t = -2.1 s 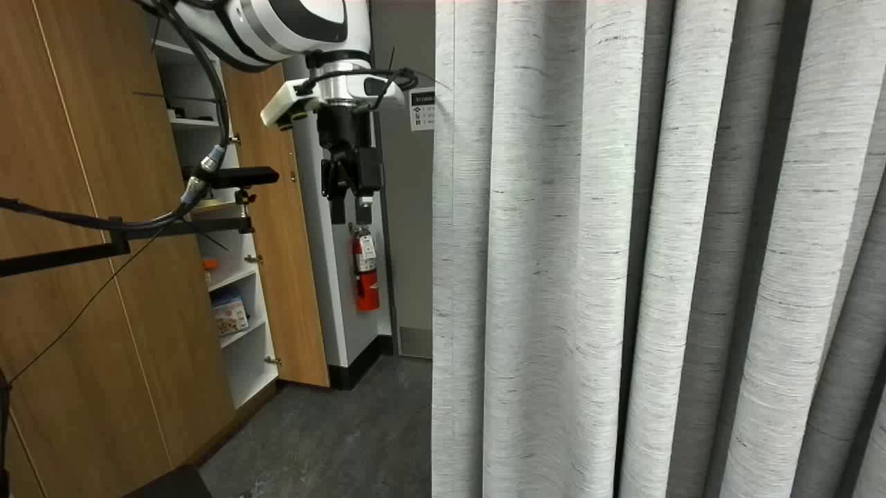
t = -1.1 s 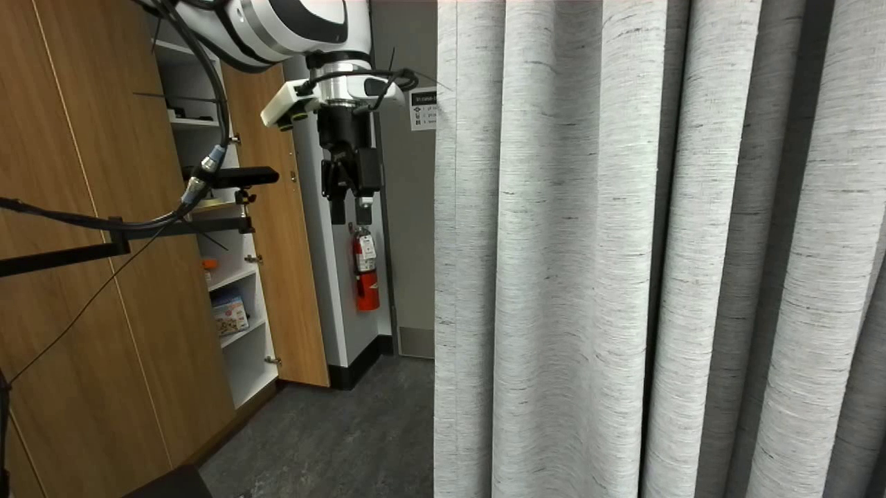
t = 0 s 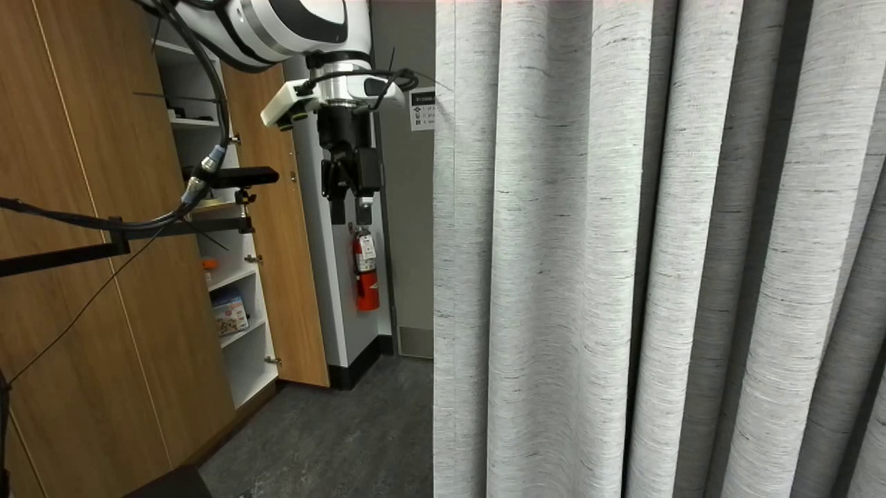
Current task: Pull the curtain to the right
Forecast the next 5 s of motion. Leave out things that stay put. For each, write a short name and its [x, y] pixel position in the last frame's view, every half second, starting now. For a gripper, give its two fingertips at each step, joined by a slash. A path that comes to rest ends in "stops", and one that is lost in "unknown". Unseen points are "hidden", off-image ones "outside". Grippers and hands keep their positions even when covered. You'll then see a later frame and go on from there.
gripper: [364, 223]/[340, 224] [364, 223]/[340, 224] [364, 223]/[340, 224] [364, 223]/[340, 224] [368, 226]/[343, 227] [385, 228]/[360, 226] [395, 226]/[369, 222] [403, 218]/[377, 214] [423, 223]/[402, 215] [430, 218]/[412, 208] [448, 194]/[431, 183]

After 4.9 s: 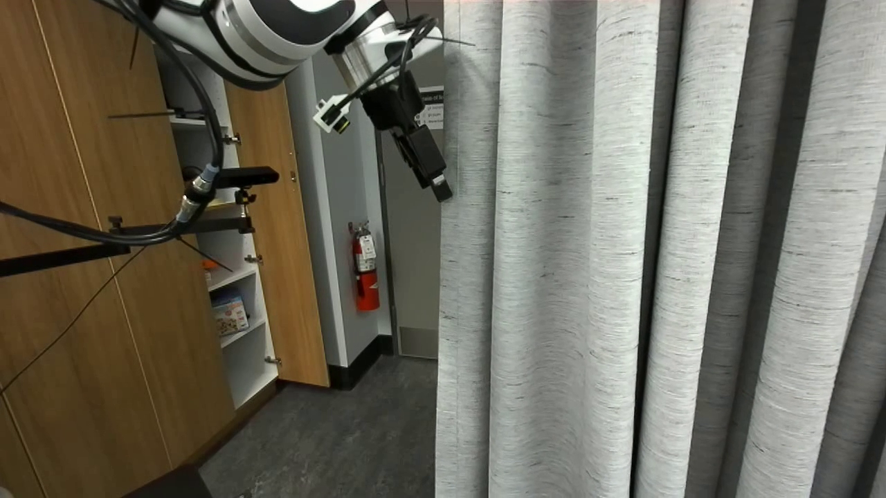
grey curtain: [663, 249] [663, 249] [663, 249] [665, 249] [658, 248] [618, 245] [578, 245] [551, 244] [585, 246] [619, 249] [646, 250]
gripper: [445, 195]/[429, 185] [457, 185]/[442, 174] [464, 177]/[450, 165] [464, 179]/[458, 173] [442, 180]/[442, 179] [352, 180]/[351, 180] [269, 169]/[268, 169] [205, 160]/[203, 161] [174, 152]/[172, 153] [173, 176]/[153, 182] [173, 176]/[153, 182]

